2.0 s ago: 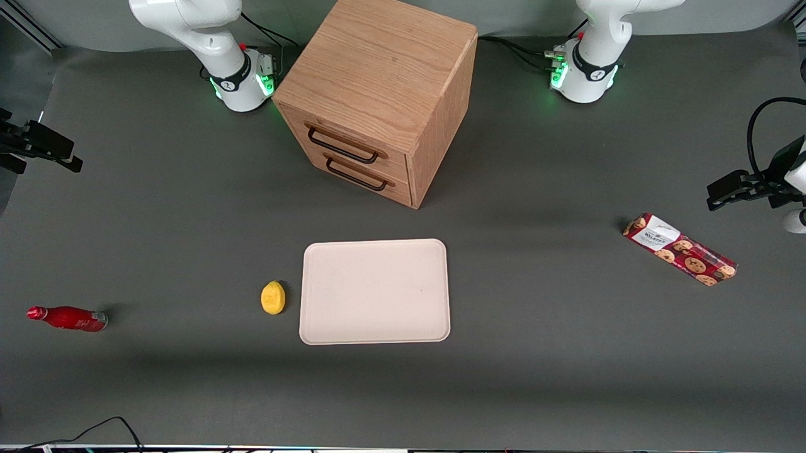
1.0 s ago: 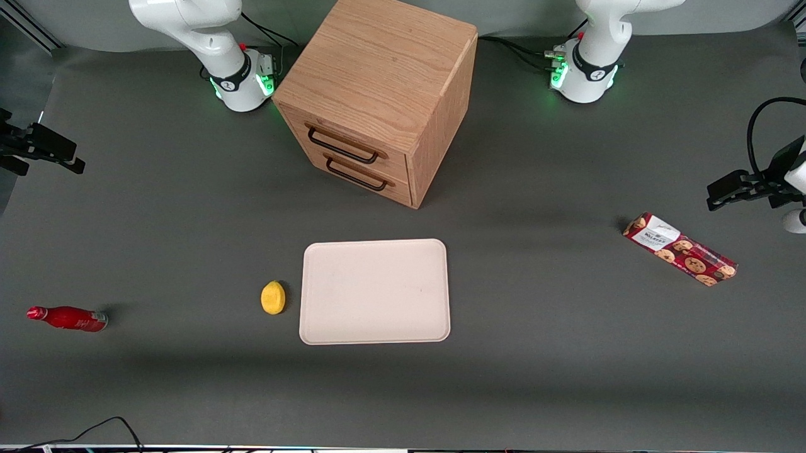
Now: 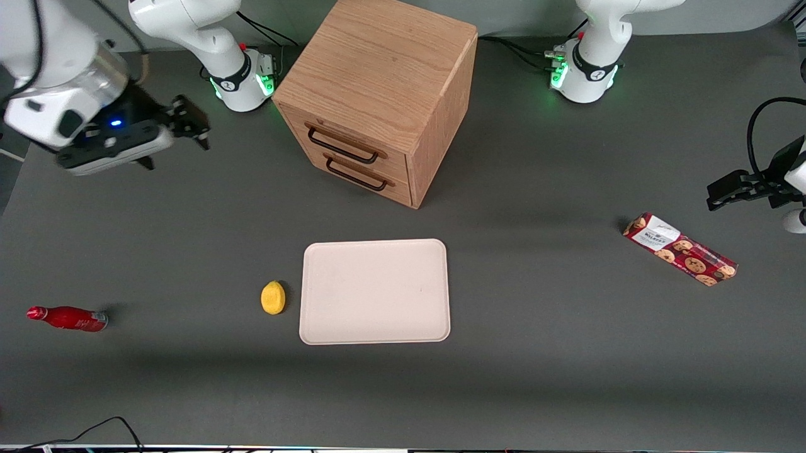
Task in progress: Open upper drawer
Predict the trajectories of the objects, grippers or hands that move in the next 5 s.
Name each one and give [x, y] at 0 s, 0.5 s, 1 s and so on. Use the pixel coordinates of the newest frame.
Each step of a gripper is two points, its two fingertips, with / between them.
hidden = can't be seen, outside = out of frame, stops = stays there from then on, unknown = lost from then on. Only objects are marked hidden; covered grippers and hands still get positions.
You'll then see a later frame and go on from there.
gripper: [154, 165]/[205, 147] [241, 145]/[283, 119] [268, 146]/[305, 117] [288, 165]/[319, 130] [313, 182]/[338, 147] [316, 181]/[337, 147] [321, 180]/[341, 147] [329, 177]/[348, 146] [331, 180]/[350, 149] [333, 180]/[352, 150] [336, 187]/[354, 158]

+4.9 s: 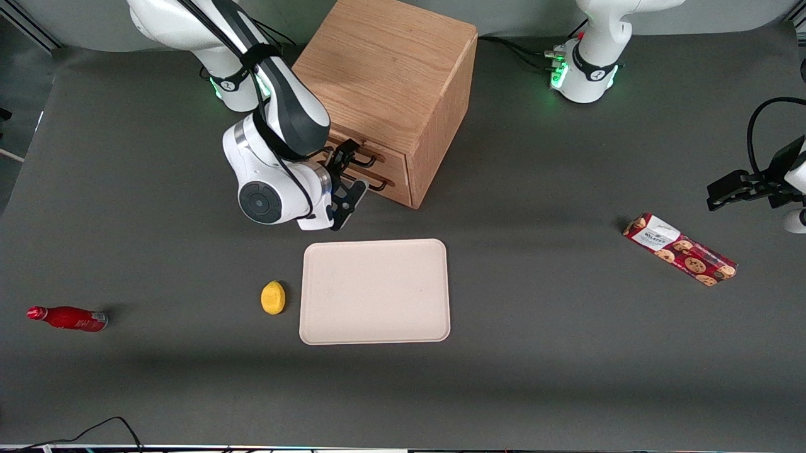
wooden upper drawer with black handle: [371, 102] [367, 111] [360, 122] [354, 133] [346, 147] [340, 158] [334, 168] [329, 175] [326, 181] [322, 187] [320, 192]
gripper: [336, 184]/[354, 155] [333, 192]/[352, 163] [323, 205]/[342, 174] [316, 216]/[335, 185] [304, 232]/[323, 201] [298, 246]/[316, 214] [292, 256]/[311, 224] [283, 264]/[303, 233] [278, 269]/[298, 238] [273, 275]/[292, 244] [269, 279]/[288, 249]

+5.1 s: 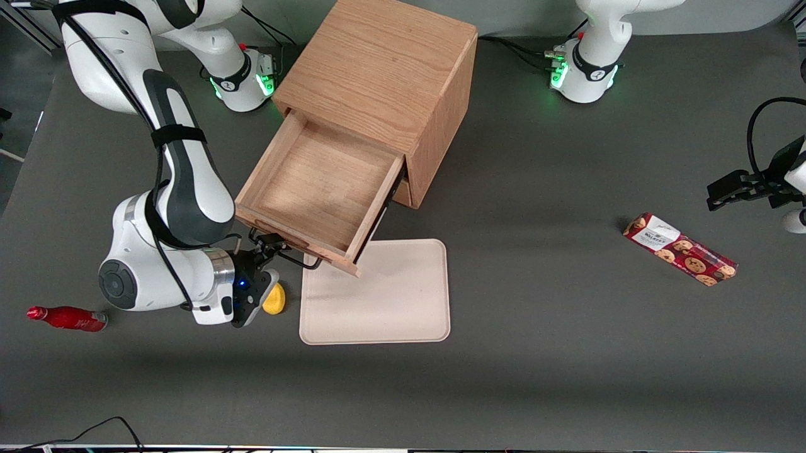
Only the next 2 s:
gripper: [269, 280]/[288, 249] [258, 280]/[279, 244] [195, 241]/[229, 206] [137, 201]/[186, 183] [98, 177]/[146, 170]

